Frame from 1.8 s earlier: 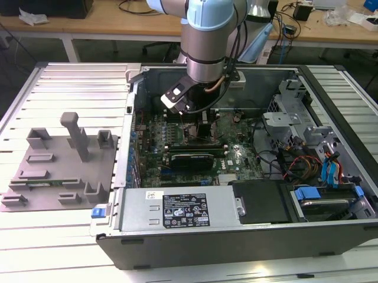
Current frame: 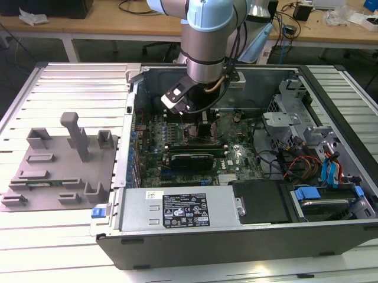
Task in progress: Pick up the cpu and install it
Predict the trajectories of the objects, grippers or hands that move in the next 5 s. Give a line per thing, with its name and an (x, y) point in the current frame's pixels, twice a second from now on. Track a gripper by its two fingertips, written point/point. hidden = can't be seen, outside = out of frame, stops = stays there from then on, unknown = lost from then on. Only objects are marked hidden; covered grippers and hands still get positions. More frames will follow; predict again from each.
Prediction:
gripper: (200, 141)/(198, 128) (200, 141)/(199, 129) (200, 141)/(199, 129) (200, 141)/(199, 129) (200, 141)/(199, 129) (200, 142)/(198, 128) (200, 141)/(199, 127) (200, 138)/(199, 124) (201, 137)/(199, 123) (200, 134)/(199, 126) (200, 131)/(200, 130)

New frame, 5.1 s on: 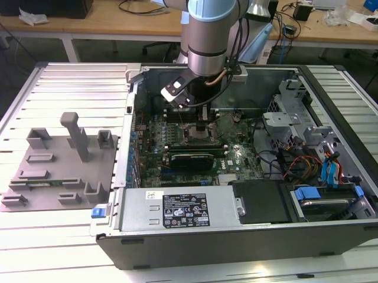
gripper: (200, 130)/(200, 130) (199, 131)/(199, 131) (199, 132)/(199, 132) (199, 132)/(199, 132) (199, 132)/(199, 132) (199, 133)/(199, 133) (199, 133)/(199, 133) (199, 133)/(199, 132) (200, 130)/(199, 130) (200, 126)/(200, 126) (201, 122)/(201, 122)

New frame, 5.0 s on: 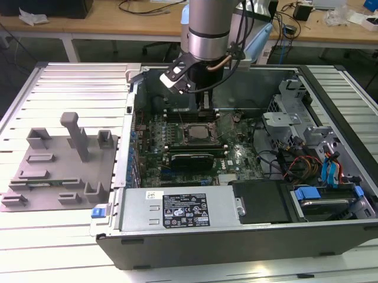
gripper: (201, 122)/(201, 122) (201, 119)/(201, 119) (201, 119)/(201, 119) (201, 119)/(201, 119) (201, 119)/(201, 119) (209, 119)/(209, 118) (215, 119)/(215, 118) (216, 117)/(216, 117) (217, 114)/(217, 114) (221, 114)/(221, 113) (231, 113)/(231, 113)

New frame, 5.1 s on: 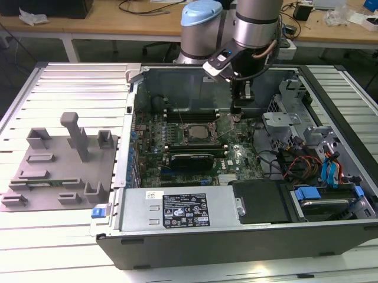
metal CPU socket retention plate: (225, 126) (225, 126) (225, 126) (225, 126) (225, 126) (225, 126) (225, 126) (221, 124) (218, 123) (213, 123) (206, 128)
gripper: (234, 113)/(234, 113) (240, 114)/(240, 114) (240, 117)/(240, 117) (240, 121)/(240, 120) (239, 123)/(239, 123) (239, 124)/(239, 124) (237, 124)/(237, 124) (231, 124)/(231, 124) (226, 124)/(226, 124) (220, 124)/(220, 124) (218, 124)/(218, 124)

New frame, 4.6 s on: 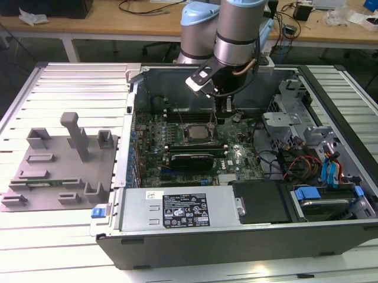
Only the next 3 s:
metal CPU socket retention plate: (213, 123) (204, 129) (199, 133) stops
gripper: (219, 124)/(219, 124) (218, 124)/(218, 124) (217, 124)/(217, 124) (214, 124)/(214, 124) (209, 125)/(209, 124) (205, 127)/(205, 126) (202, 128)/(202, 128)

